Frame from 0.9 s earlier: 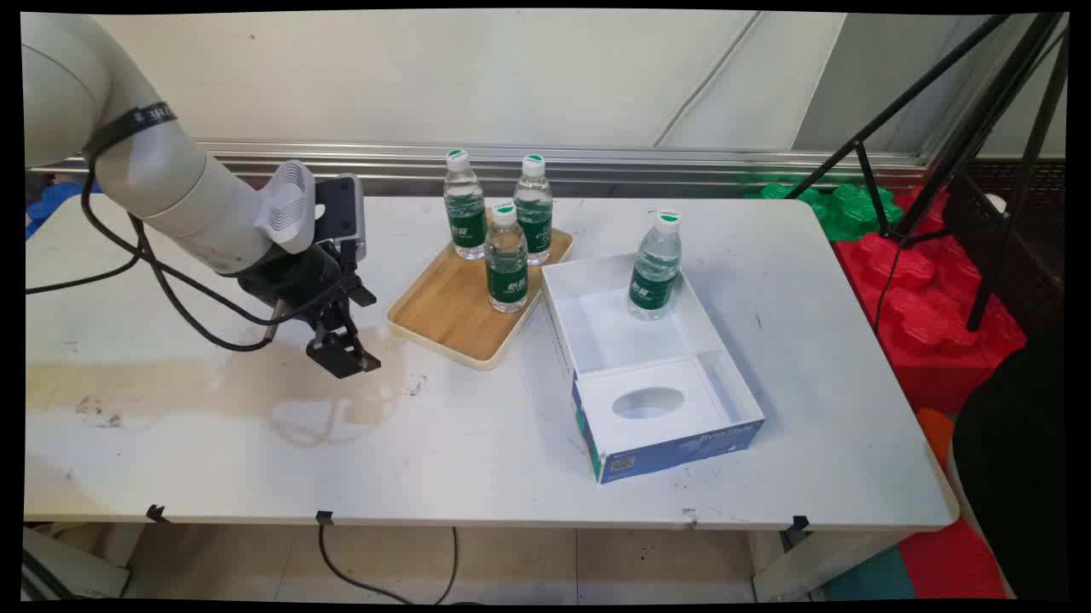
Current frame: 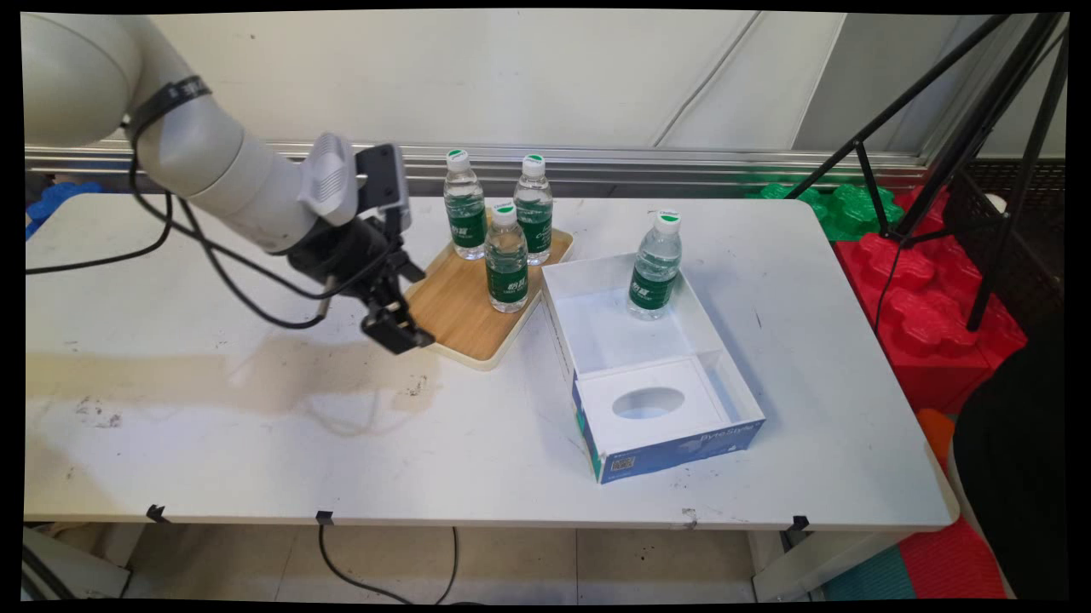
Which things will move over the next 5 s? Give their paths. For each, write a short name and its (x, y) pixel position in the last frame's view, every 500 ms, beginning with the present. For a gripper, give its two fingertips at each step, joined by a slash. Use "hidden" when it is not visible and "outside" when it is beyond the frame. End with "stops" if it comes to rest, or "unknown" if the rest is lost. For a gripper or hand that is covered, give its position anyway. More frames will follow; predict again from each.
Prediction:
water bottle with green label: (655, 269) (655, 269) (655, 269) (655, 269) (655, 269) (655, 269) (655, 264) (658, 239) (649, 197) (616, 165) (554, 162)
black robot gripper: (426, 341)/(419, 276) (497, 304)/(486, 244) (567, 280)/(551, 227) (627, 269)/(611, 225) (668, 272)/(650, 230) (685, 279)/(668, 235) (681, 268)/(670, 238) (683, 242)/(673, 212) (674, 198)/(664, 169) (640, 165)/(633, 137) (575, 164)/(569, 133)

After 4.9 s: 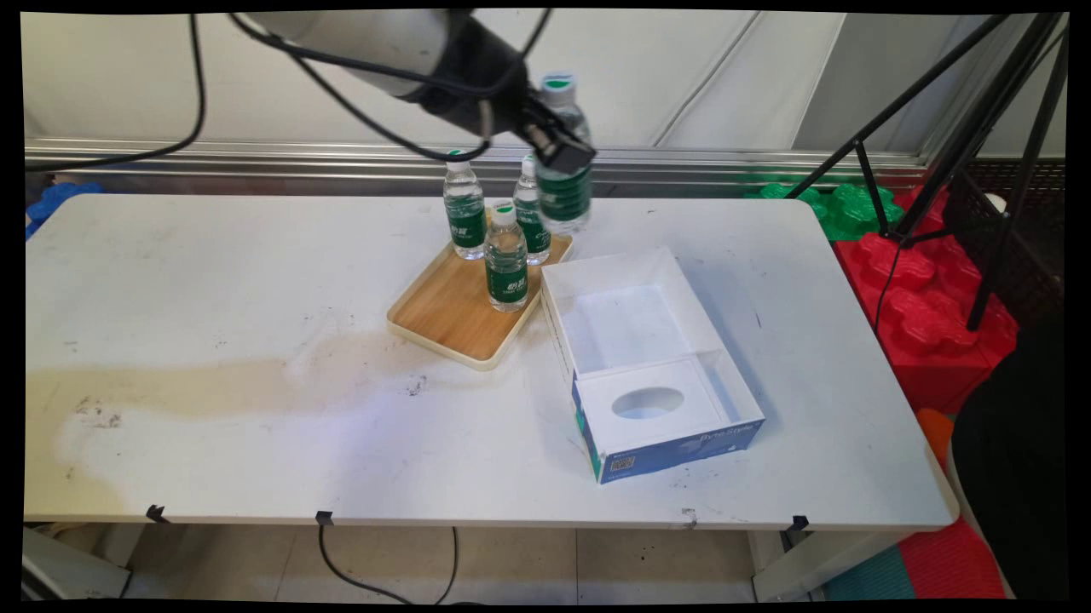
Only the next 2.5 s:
water bottle with green label: (563, 160) (497, 177) (458, 191) (433, 210) (434, 228) (440, 242)
black robot gripper: (585, 162)/(578, 131) (515, 177)/(510, 147) (473, 192)/(470, 163) (448, 212)/(445, 185) (449, 231)/(446, 203) (455, 245)/(452, 218)

